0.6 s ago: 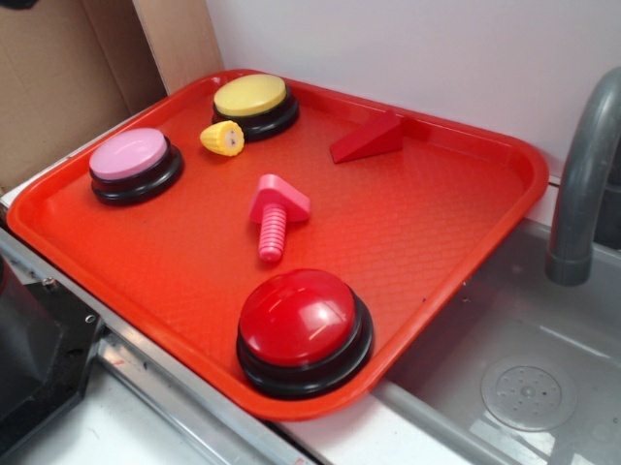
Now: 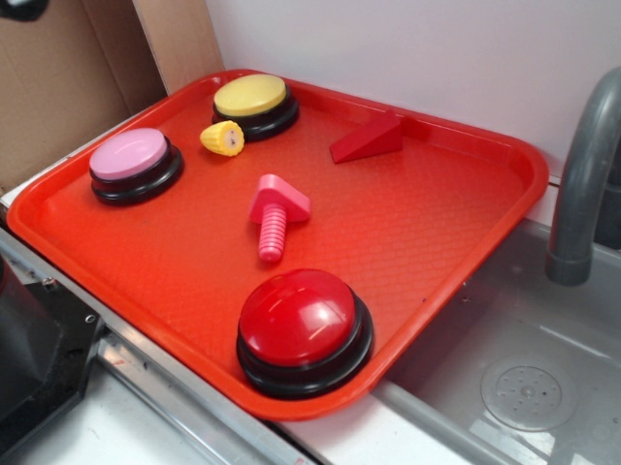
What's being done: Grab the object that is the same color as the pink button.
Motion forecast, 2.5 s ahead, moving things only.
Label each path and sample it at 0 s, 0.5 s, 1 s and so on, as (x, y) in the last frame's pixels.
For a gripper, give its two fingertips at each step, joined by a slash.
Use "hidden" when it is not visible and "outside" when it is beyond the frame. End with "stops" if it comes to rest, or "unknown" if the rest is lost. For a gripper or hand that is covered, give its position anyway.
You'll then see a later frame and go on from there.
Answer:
pink toy screw: (278, 213) (278, 213) (278, 213) (274, 213) (257, 210) (233, 197)
robot's right gripper: outside/(36, 8) (78, 76)/(164, 85) (170, 174)/(251, 173) (211, 231)/(285, 227) (231, 241)/(281, 241) (222, 218)/(261, 221)

